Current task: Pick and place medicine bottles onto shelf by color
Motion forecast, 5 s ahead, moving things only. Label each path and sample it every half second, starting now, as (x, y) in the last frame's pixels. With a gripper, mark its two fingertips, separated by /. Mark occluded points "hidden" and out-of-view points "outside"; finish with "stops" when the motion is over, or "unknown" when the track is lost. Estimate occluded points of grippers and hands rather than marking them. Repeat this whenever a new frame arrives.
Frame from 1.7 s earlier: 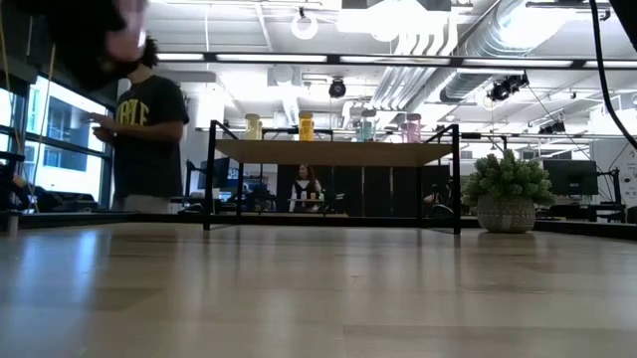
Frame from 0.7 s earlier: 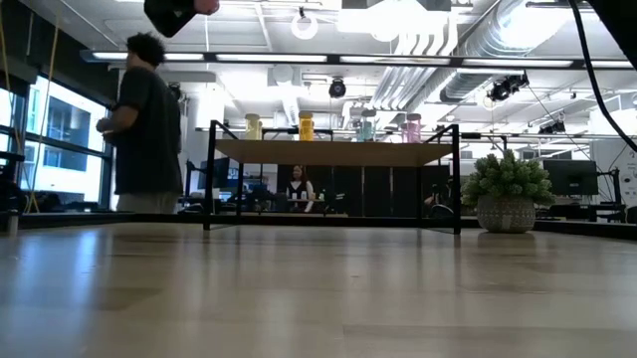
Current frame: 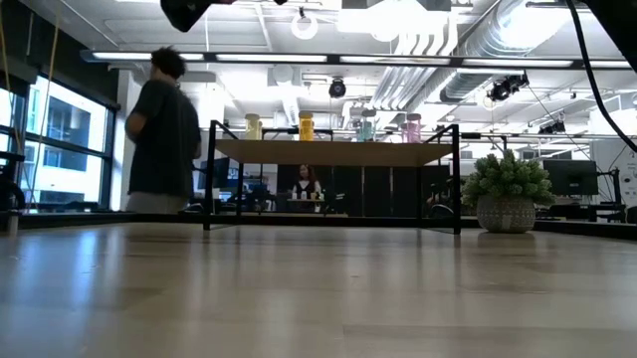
pink medicine bottle: (226, 1) (227, 2) (229, 2) (234, 2) (255, 4) hidden hidden hidden (403, 69) (430, 39) (459, 26)
robot's left gripper: outside (233, 0)/outside (233, 1)/outside (234, 5)/outside (234, 3)/outside (240, 15)/outside (235, 23)/(244, 9) (227, 35)/(240, 26) (223, 43)/(237, 36) stops
robot's right gripper: outside outside outside outside outside outside outside (380, 34)/(380, 39) (394, 61)/(395, 66) (417, 33)/(419, 39) (442, 20)/(444, 27)

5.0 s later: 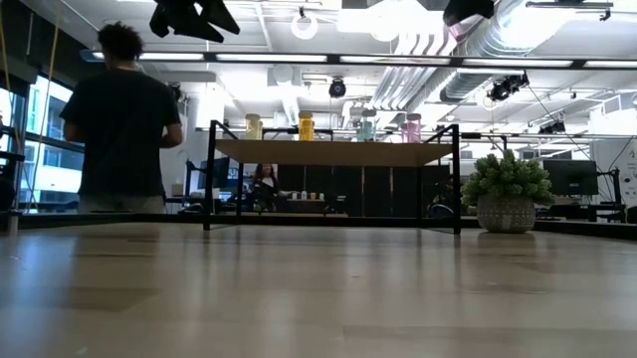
pink medicine bottle: (459, 26) (475, 8) (475, 22) (452, 56) (430, 87) (408, 116) (402, 127) (404, 131) stops
robot's right gripper: (442, 20)/(444, 27) outside/(458, 4) (464, 8)/(469, 12) (440, 43)/(446, 45) (427, 77)/(432, 81) (403, 98)/(406, 102) (396, 114)/(397, 118) (397, 126)/(398, 129) (395, 133)/(397, 136) stops

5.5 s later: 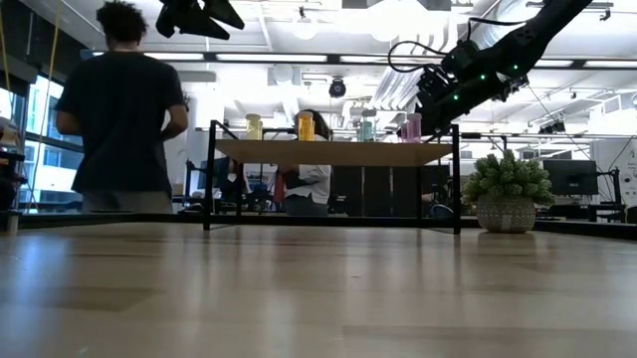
robot's left gripper: (230, 37)/(243, 28) (230, 37)/(243, 28) (230, 37)/(243, 28) (227, 43)/(240, 35) (230, 44)/(240, 38) (233, 42)/(243, 35) (229, 50)/(238, 44) (231, 52)/(238, 43) (234, 49)/(240, 36) stops
robot's right gripper: (396, 137)/(399, 139) (396, 138)/(400, 141) (392, 127)/(396, 130) (393, 101)/(397, 106) (402, 62)/(406, 72) (454, 64)/(462, 77) (507, 63)/(519, 80) (574, 53)/(581, 74) outside outside outside

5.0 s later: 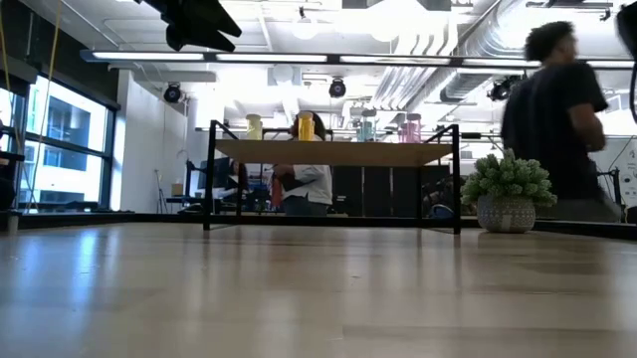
yellow medicine bottle: hidden hidden hidden hidden hidden hidden hidden (560, 73) (427, 35) (346, 13) hidden
robot's left gripper: (234, 49)/(240, 36) (234, 50)/(240, 36) (234, 50)/(240, 36) (233, 51)/(240, 35) (233, 50)/(240, 35) (233, 50)/(240, 36) (234, 50)/(240, 34) (238, 38)/(237, 15) (234, 19)/outside outside outside
robot's right gripper: outside outside outside outside outside outside outside (545, 83)/(551, 98) (386, 25)/(392, 44) outside outside

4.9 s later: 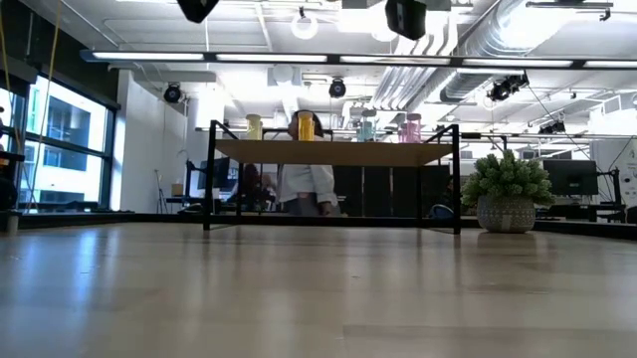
yellow medicine bottle: hidden (287, 4) (281, 3) hidden hidden hidden hidden (271, 3) (272, 4) (247, 42) (246, 93)
robot's left gripper: outside outside outside outside outside outside outside outside outside (241, 24)/(247, 18) (242, 80)/(249, 77)
robot's right gripper: outside outside/(303, 4) outside/(282, 2) outside outside outside outside outside outside outside outside

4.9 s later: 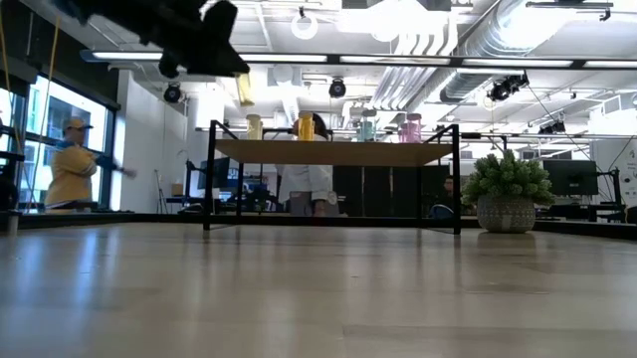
yellow medicine bottle: (244, 87) (253, 118) (249, 125) stops
robot's left gripper: (240, 73)/(248, 70) (250, 105)/(257, 104) (247, 112)/(255, 112) (247, 112)/(254, 113) (243, 114)/(255, 116) (241, 109)/(255, 109) (239, 69)/(250, 61) (248, 40)/(252, 25) stops
robot's right gripper: outside outside outside outside outside outside outside (445, 10)/(455, 26) outside/(525, 18) outside outside

